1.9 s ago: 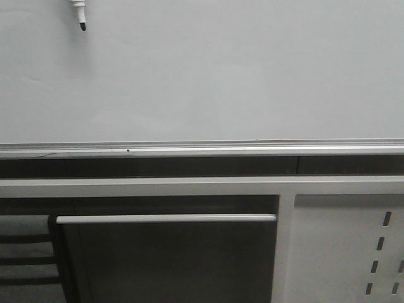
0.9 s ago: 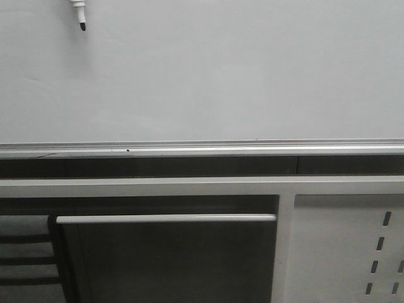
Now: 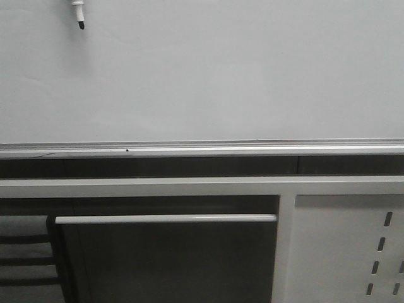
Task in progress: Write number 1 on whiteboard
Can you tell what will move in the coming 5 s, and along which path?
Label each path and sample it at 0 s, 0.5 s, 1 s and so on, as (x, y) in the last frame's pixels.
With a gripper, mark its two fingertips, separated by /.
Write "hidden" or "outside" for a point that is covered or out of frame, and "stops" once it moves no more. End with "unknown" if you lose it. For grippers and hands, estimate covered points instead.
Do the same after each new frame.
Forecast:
white marker with red magnet: (80, 10) (80, 10) (80, 10) (80, 10) (80, 10) (80, 10) (80, 10) (101, 19) (157, 36) (195, 43) (232, 50)
black gripper: outside outside outside outside outside outside outside (119, 3)/(110, 0) (172, 32)/(161, 25) (208, 47)/(197, 38) (245, 61)/(234, 52)

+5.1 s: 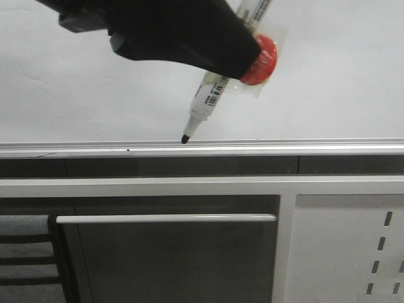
white marker with red magnet: (240, 52) (264, 37) (287, 23) (271, 16) (256, 10) (240, 8) (224, 12) (208, 16) (203, 21) (187, 21) (194, 28)

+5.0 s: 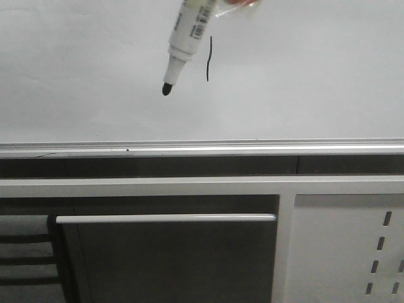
white marker with red magnet: (194, 28) (161, 24) (129, 21) (97, 18) (96, 16) (93, 17) (89, 16) (94, 16) (97, 17) stops

